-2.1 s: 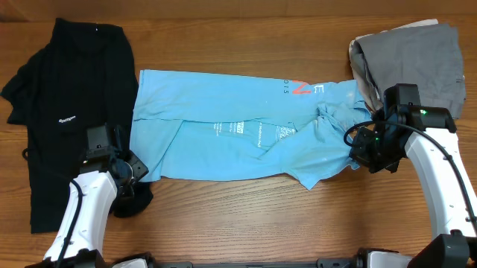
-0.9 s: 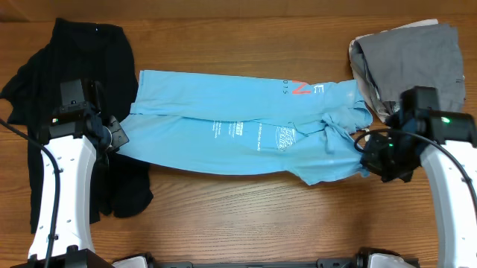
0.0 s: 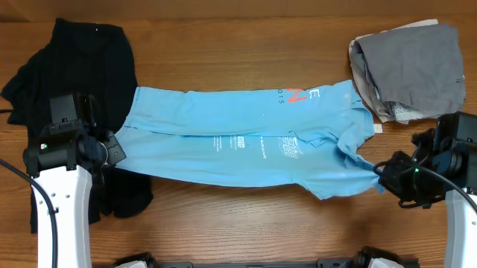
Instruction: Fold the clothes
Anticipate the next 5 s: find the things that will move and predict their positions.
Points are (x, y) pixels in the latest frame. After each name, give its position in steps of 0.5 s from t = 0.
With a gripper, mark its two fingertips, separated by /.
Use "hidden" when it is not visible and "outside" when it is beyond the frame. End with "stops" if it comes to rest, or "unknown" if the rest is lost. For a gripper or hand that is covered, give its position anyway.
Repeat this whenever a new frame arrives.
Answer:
light blue printed T-shirt: (249, 138) (250, 123) stops
robot's left gripper: (105, 159)/(105, 158) (109, 136)/(110, 136) (117, 124)/(117, 124) (124, 121)/(124, 121) (110, 124)/(137, 111) (109, 122)/(140, 106) (128, 132)/(153, 119) (125, 132)/(150, 120) (129, 132)/(151, 122) (142, 128)/(158, 122) (149, 119)/(150, 119)
robot's right gripper: (381, 181)/(381, 181) (377, 143)/(377, 143) (360, 110)/(360, 110) (350, 112)/(350, 112) (338, 107)/(359, 119) (348, 97)/(374, 110) (348, 102)/(374, 115) stops

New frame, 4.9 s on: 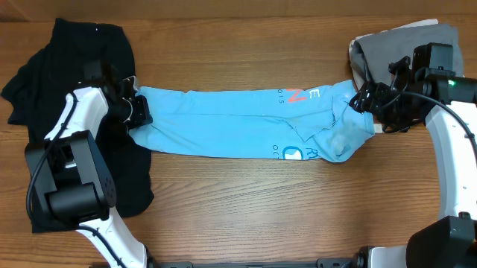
light blue printed T-shirt: (251, 123) (247, 122) (231, 125) (255, 125) (263, 125) stops
robot's left gripper: (150, 120)/(151, 120) (139, 113)/(140, 112) (131, 115)/(132, 115) (202, 109)/(202, 109) (229, 111)/(230, 112) (233, 113)/(245, 118) (223, 117)/(249, 126) (231, 134)/(246, 139) (241, 141)/(245, 143) (269, 145)/(270, 145) (263, 136)/(279, 141)
robot's right gripper: (350, 104)/(377, 116) (350, 105)/(377, 117) (346, 115)/(373, 128) stops

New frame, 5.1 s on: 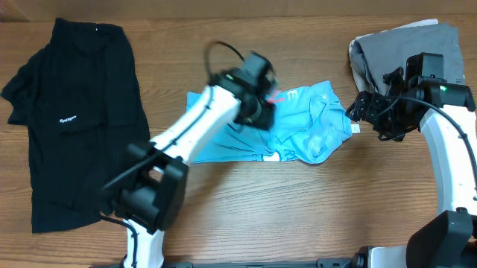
light blue printed T-shirt: (267, 125) (267, 125) (267, 125) (267, 125) (267, 125) (267, 125) (264, 125) (271, 125) (281, 126) (266, 127) (252, 130)
robot's left gripper: (253, 117)/(270, 120) (230, 101)/(244, 101) (246, 92)/(246, 92) (236, 103)/(267, 104) (187, 98)/(222, 97) (169, 102)/(204, 100) (169, 102)/(204, 100) (167, 103)/(202, 101) (150, 106)/(186, 104) (117, 110)/(153, 103) (116, 108)/(153, 101)
robot's right gripper: (346, 114)/(373, 127) (346, 113)/(373, 126) (346, 113)/(373, 126) (346, 108)/(374, 120) (332, 117)/(361, 129) (327, 120)/(355, 132) (313, 118)/(333, 130) (324, 126)/(324, 126) (345, 118)/(345, 118) (288, 121)/(288, 121) (243, 127)/(243, 127)

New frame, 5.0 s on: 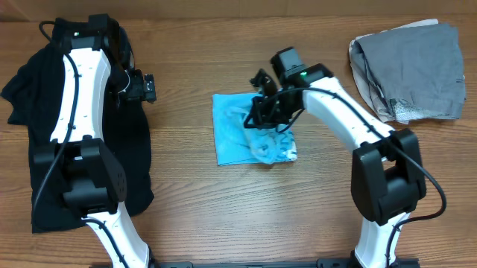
light blue printed T-shirt: (253, 130) (250, 130) (250, 130) (250, 130) (250, 130) (250, 129) (250, 128) (250, 128) (250, 128) (246, 132) (241, 137)
robot's right gripper: (245, 126)/(245, 126) (210, 136)/(227, 134) (250, 107)/(273, 110) (257, 107)/(270, 110) (249, 97)/(249, 97) (203, 102)/(222, 100) (226, 109)/(234, 108) (206, 131)/(206, 131) (214, 140)/(231, 136) (218, 152)/(225, 150) (221, 152)/(242, 149)

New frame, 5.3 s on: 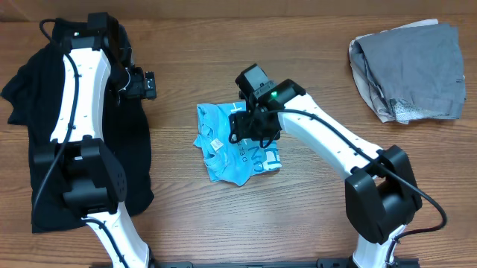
light blue printed T-shirt: (238, 140) (255, 132) (298, 113) (304, 111) (304, 111) (304, 111) (306, 117) (340, 96) (393, 55) (450, 40) (475, 56)
robot's left gripper: (117, 104)/(153, 98) (117, 103)/(153, 97) (117, 102)/(153, 95) (118, 102)/(154, 95) (119, 102)/(154, 96) (119, 102)/(154, 96) (119, 102)/(154, 95) (119, 101)/(154, 95) (119, 100)/(154, 94) (119, 99)/(154, 92) (122, 94)/(157, 87)
robot's right gripper: (233, 138)/(257, 137) (249, 144)/(275, 138) (298, 113)/(331, 112) (268, 109)/(298, 102) (267, 120)/(295, 112) (271, 126)/(292, 118) (286, 123)/(288, 122) (306, 81)/(308, 81) (385, 28)/(388, 28) outside outside

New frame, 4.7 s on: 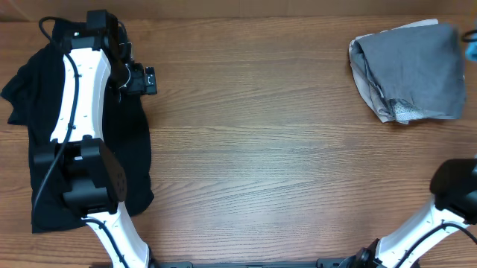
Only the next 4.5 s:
light blue printed T-shirt: (475, 51) (470, 55) (437, 52) (397, 52) (394, 55) stops
robot's left gripper: (119, 99)/(154, 92) (124, 92)/(158, 85) (125, 92)/(159, 84) (128, 89)/(162, 81) (128, 88)/(162, 81) stops
robot's right gripper: outside outside (427, 46)/(429, 46) (365, 64)/(398, 54) (398, 50)/(433, 60) (445, 60)/(464, 86) (437, 85)/(456, 102) (432, 106)/(432, 106) (434, 99)/(445, 112) (458, 61)/(473, 78)

